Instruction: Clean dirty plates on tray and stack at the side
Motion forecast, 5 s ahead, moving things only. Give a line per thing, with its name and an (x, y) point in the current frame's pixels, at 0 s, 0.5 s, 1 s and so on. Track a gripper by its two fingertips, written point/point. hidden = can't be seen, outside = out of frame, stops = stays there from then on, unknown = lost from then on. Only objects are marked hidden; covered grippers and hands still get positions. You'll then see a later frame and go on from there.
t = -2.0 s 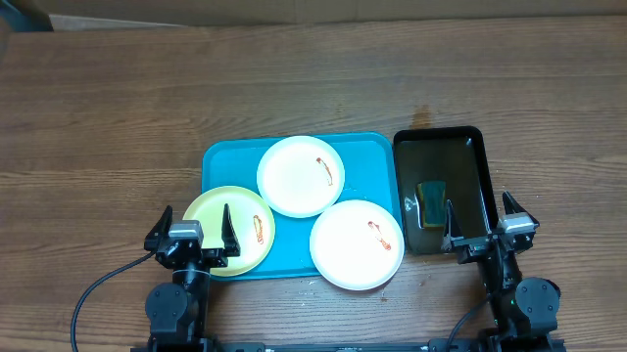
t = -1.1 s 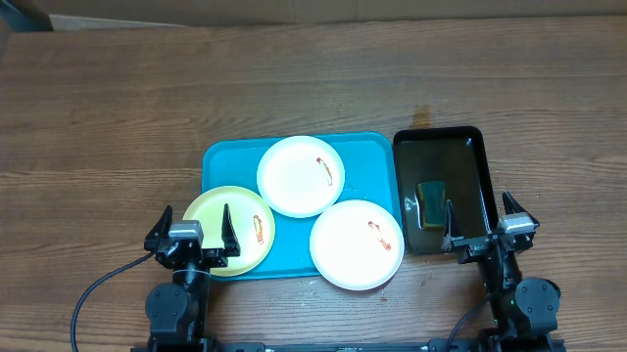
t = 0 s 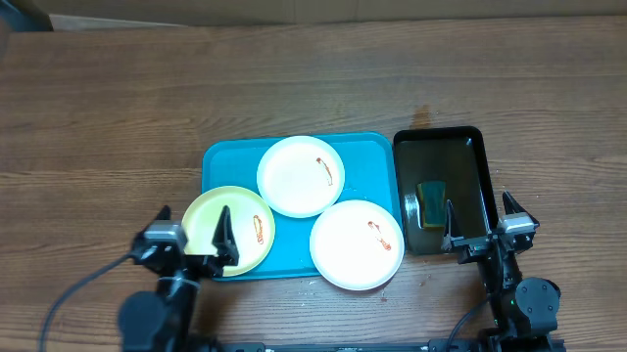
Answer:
white plate: (301, 176) (301, 176) (301, 176) (301, 176) (301, 176) (301, 176) (288, 153) (278, 140) (274, 143) (276, 144) (283, 149)
robot's left gripper: (169, 207)/(224, 206) (176, 155)/(233, 147) (269, 200)/(294, 200) (301, 237)/(325, 241) (271, 190)/(295, 189) (251, 168)/(266, 167) (252, 161)/(253, 161) (214, 143)/(245, 144) (225, 134)/(258, 132) (230, 149)/(254, 147) (241, 155)/(248, 155)

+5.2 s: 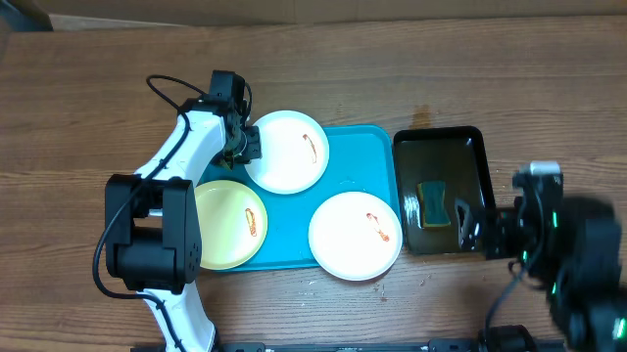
white plate: (286, 152) (293, 151) (296, 153) (297, 154) (297, 154) (297, 154) (297, 154) (297, 154) (299, 153) stops
green and yellow sponge: (432, 204) (432, 204) (432, 204) (434, 207) (434, 208) (433, 210) (435, 209) (442, 200) (428, 173) (409, 157) (390, 140)
robot's left gripper: (245, 156)/(245, 156) (253, 152)/(253, 152) (253, 152)/(254, 152) (250, 153)/(258, 152) (248, 153)/(260, 151) (247, 153)/(261, 151) (248, 149)/(261, 148) (253, 145)/(256, 145) (256, 155)/(267, 154) (262, 155)/(262, 155) (263, 154)/(263, 154)
robot's right gripper: (457, 210)/(513, 204) (439, 188)/(477, 190) (422, 219)/(453, 222) (425, 231)/(449, 234) (415, 204)/(450, 209) (419, 207)/(444, 210) (437, 210)/(438, 210) (443, 212)/(443, 212) (448, 181)/(448, 181) (441, 195)/(441, 195) (407, 154)/(407, 154)

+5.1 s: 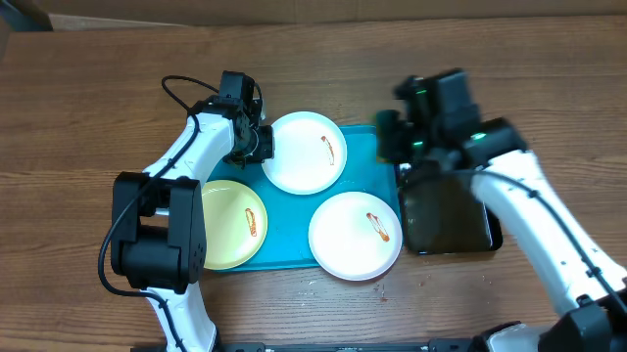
white plate: (304, 153) (303, 154) (303, 154) (302, 154) (301, 155) (299, 156) (297, 157) (298, 157) (292, 140) (283, 107) (280, 87)
green and yellow sponge: (386, 137) (336, 143) (324, 147) (322, 149) (319, 151) (315, 156) (305, 158) (325, 145) (407, 160) (442, 203) (443, 214)
robot's left gripper: (263, 154)/(263, 154) (262, 155)/(262, 155) (262, 155)/(262, 155) (262, 155)/(262, 155) (261, 155)/(261, 155) (259, 155)/(259, 155) (258, 155)/(258, 155) (258, 154)/(259, 154) (250, 144)/(250, 144) (245, 95)/(245, 95) (238, 70)/(238, 70)
robot's right gripper: (387, 146)/(387, 146) (333, 148)/(333, 148) (332, 151)/(332, 151) (331, 150)/(331, 150) (330, 152)/(331, 152) (323, 161)/(323, 161) (307, 164)/(307, 164) (307, 120)/(307, 120) (436, 179)/(436, 179) (448, 215)/(448, 215) (438, 220)/(463, 225)

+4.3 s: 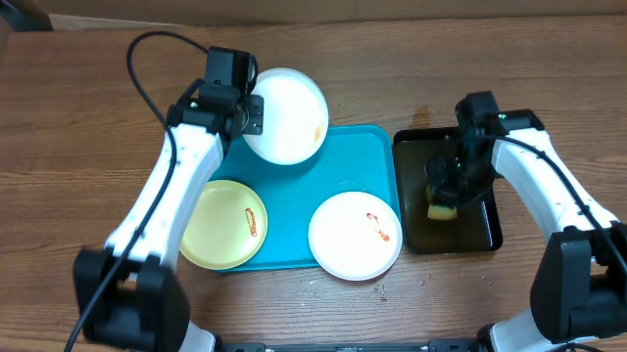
white plate: (284, 115) (281, 95) (280, 86) (286, 92) (292, 92) (292, 86) (287, 89) (260, 103) (201, 123) (143, 144) (132, 146)
green and yellow sponge: (441, 198) (443, 209) (444, 216) (446, 217) (451, 217) stops
robot's left gripper: (241, 107)/(241, 107) (237, 79)/(238, 79) (241, 71)/(242, 71) (249, 77)/(249, 77) (265, 68)/(265, 68) (267, 63)/(267, 63) (267, 64)/(267, 64) (206, 92)/(206, 92) (79, 155)/(79, 155) (88, 164)/(88, 164) (102, 157)/(123, 132)
robot's right gripper: (443, 205)/(443, 205) (451, 215)/(451, 216) (435, 227)/(469, 234) (444, 231)/(458, 234) (430, 227)/(474, 237) (429, 215)/(473, 223) (428, 204)/(465, 211) stops

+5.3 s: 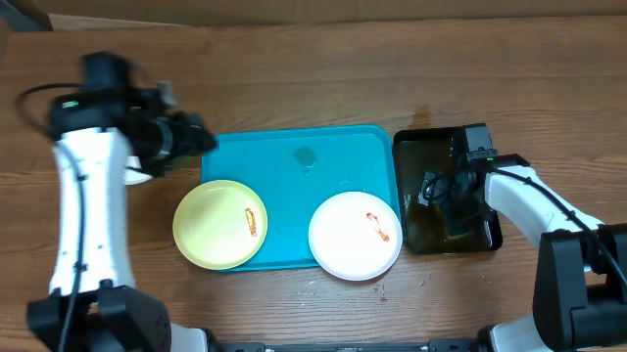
pale pink plate: (355, 236) (355, 236) (347, 226) (339, 216) (335, 207) stops
green and yellow sponge: (456, 216) (456, 216) (456, 216) (456, 216) (456, 216) (456, 216) (457, 216) (448, 206) (445, 206) (446, 211) (448, 218)
robot's left gripper: (177, 157)/(208, 141) (286, 213)/(313, 218) (310, 228)/(320, 231) (297, 208)/(297, 208) (286, 195)/(300, 198) (282, 208)/(294, 210) (289, 216)/(300, 217) stops
robot's right gripper: (425, 203)/(469, 211) (425, 203)/(469, 211) (425, 203)/(469, 211) (425, 203)/(469, 211) (425, 203)/(469, 211) (425, 203)/(469, 211) (428, 217)/(473, 225) (436, 206)/(458, 211) (429, 196)/(461, 204) (447, 229)/(457, 231) (430, 206)/(469, 213)

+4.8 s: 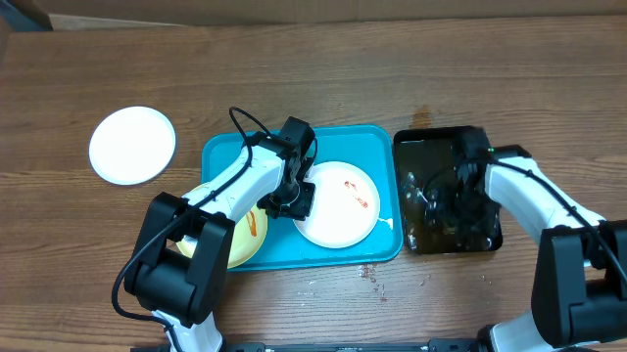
green and yellow sponge: (449, 216) (447, 221) (445, 224) (446, 217) (447, 209) (449, 196) (451, 200) (453, 206) (451, 203) (452, 208) (454, 216)
robot's left gripper: (288, 214)/(302, 217) (293, 212)/(297, 212) (288, 208)/(298, 210) (288, 209)/(297, 211) (287, 209)/(298, 212) (293, 209)/(293, 210) (290, 208)/(290, 208) stops
robot's right gripper: (433, 224)/(473, 232) (446, 217)/(452, 219) (417, 216)/(461, 225) (438, 202)/(444, 203) (433, 214)/(457, 220) (448, 212)/(449, 212) (453, 218)/(453, 218) (456, 214)/(456, 214) (455, 212)/(456, 212) (439, 216)/(466, 221) (450, 209)/(452, 209)

